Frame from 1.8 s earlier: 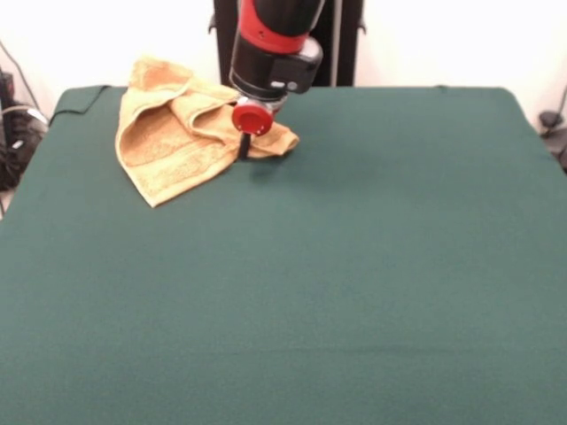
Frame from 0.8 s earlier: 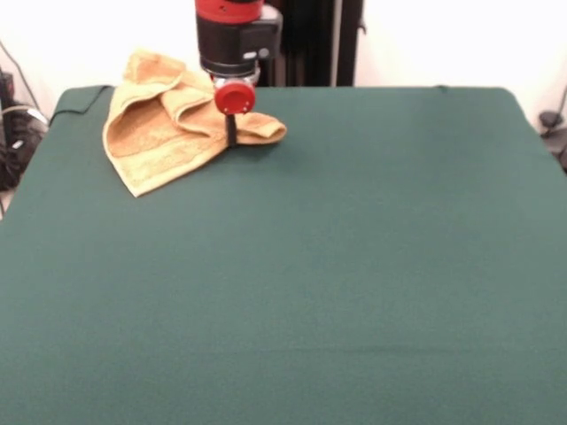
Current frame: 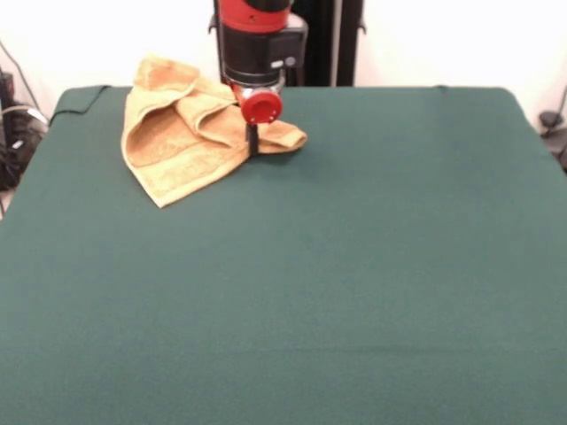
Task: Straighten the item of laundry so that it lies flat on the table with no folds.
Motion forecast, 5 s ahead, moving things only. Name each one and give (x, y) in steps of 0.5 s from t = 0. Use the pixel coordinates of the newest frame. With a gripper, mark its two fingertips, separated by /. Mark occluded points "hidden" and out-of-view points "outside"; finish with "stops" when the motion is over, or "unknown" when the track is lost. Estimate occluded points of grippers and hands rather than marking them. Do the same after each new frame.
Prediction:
orange towel: (195, 130) (205, 139) (211, 146) (213, 148) (214, 150) (214, 150) (214, 150) (214, 150) (215, 153) (216, 164) (217, 176)
gripper: (254, 152)/(254, 152) (265, 163)/(264, 162) (271, 173)/(271, 173) (272, 178)/(272, 177) (272, 178)/(272, 177) (272, 178)/(272, 177) (272, 178)/(272, 178) (272, 180)/(272, 179) (272, 185)/(272, 184) (271, 200)/(271, 200) (267, 220)/(267, 219)

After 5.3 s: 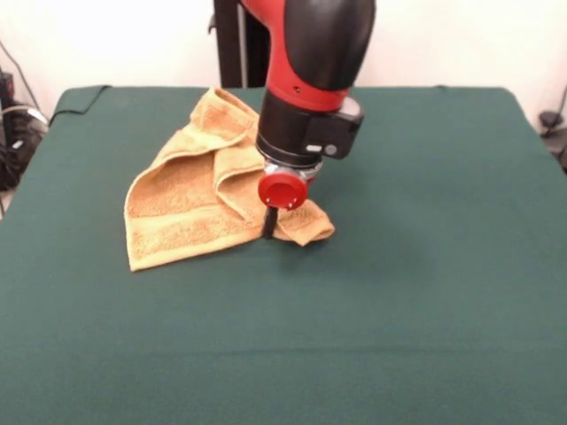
orange towel: (217, 186) (217, 196) (220, 208) (222, 214) stops
gripper: (267, 234)/(267, 233) (267, 244)/(267, 244) (269, 258)/(269, 257) (269, 274)/(272, 261) (273, 287)/(277, 268) (273, 287)/(277, 268) (273, 287)/(277, 268) (313, 251)/(311, 231) (348, 173)/(342, 154) (286, 113)/(280, 96) (246, 83)/(239, 66)

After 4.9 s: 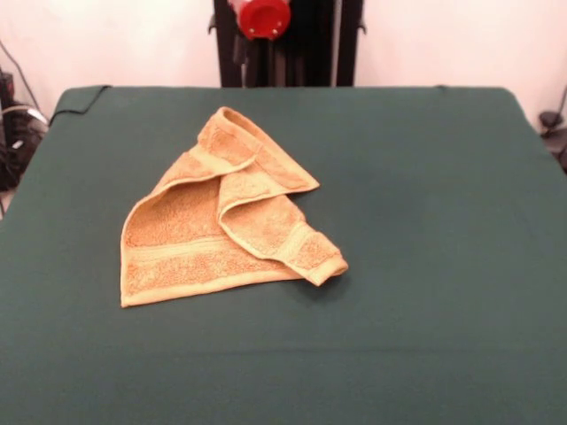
gripper: (252, 88)/(246, 70) (247, 78)/(239, 60) (248, 78)/(239, 61) (238, 83)/(230, 66) (231, 91)/(223, 73) (218, 103)/(212, 85) (218, 118)/(210, 100) (234, 165)/(224, 145) (267, 202)/(255, 182) (278, 212)/(267, 191) (282, 215)/(271, 194)

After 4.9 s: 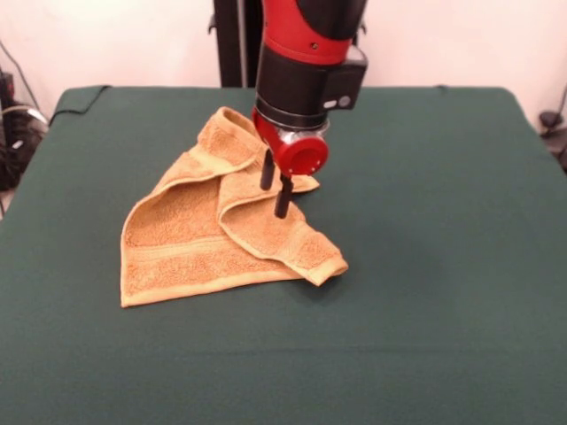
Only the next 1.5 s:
gripper: (279, 215)/(269, 194) (304, 216)/(293, 195) (325, 217)/(315, 196) (318, 202)/(310, 182)

